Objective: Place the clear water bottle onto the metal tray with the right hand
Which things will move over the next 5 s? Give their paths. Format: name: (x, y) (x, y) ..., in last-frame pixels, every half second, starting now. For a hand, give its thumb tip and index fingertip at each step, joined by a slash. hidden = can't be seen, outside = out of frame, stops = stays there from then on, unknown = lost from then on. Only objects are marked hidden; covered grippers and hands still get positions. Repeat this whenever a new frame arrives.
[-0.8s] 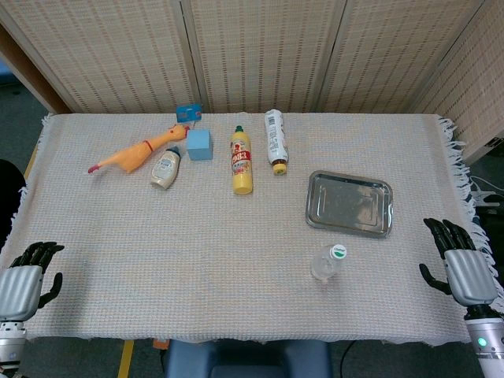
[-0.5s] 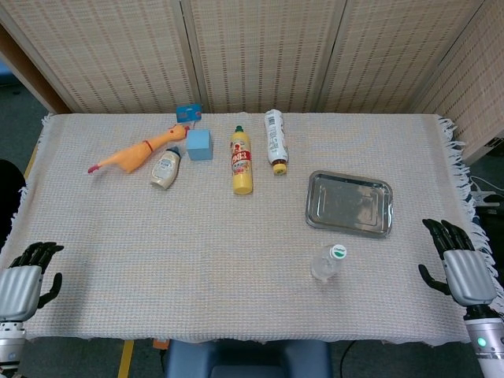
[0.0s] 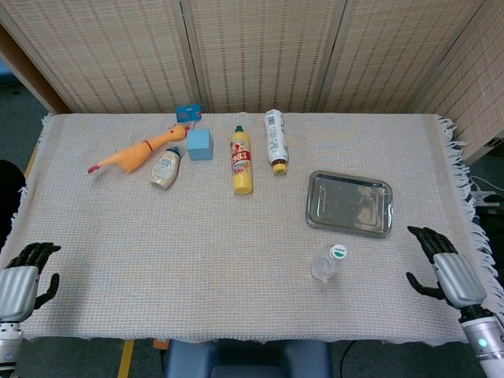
clear water bottle: (328, 263) (328, 263) (328, 263) (327, 261) (330, 250) (352, 207) (342, 205) (341, 204) (348, 204) (352, 207) (339, 212)
left robot hand: (56, 275)/(61, 247) (57, 276)/(62, 249) (58, 277)/(64, 251) (60, 278)/(66, 252) (61, 279)/(67, 254) (64, 281)/(71, 257) (65, 283)/(72, 258) stops
right robot hand: (408, 274)/(408, 228) (368, 279)/(358, 231) (340, 277)/(328, 229) (324, 271)/(316, 244) (324, 258)/(319, 238) (350, 222)/(342, 192) (335, 215)/(332, 192) (337, 206)/(331, 188) (346, 212)/(339, 189) (349, 220)/(344, 194) (332, 218)/(332, 198)

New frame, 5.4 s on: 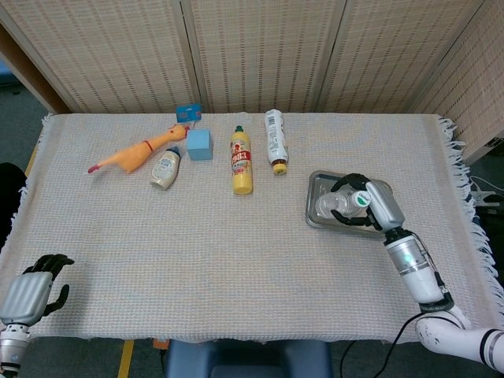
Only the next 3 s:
clear water bottle: (341, 203) (349, 195) (352, 198) (355, 198) (368, 197) (363, 201) (361, 198)
right robot hand: (332, 211)/(332, 191) (340, 203)/(341, 183) (343, 205)/(345, 185) (347, 206)/(347, 186) (362, 200)/(362, 184) (360, 204)/(361, 182) (361, 209)/(366, 165)

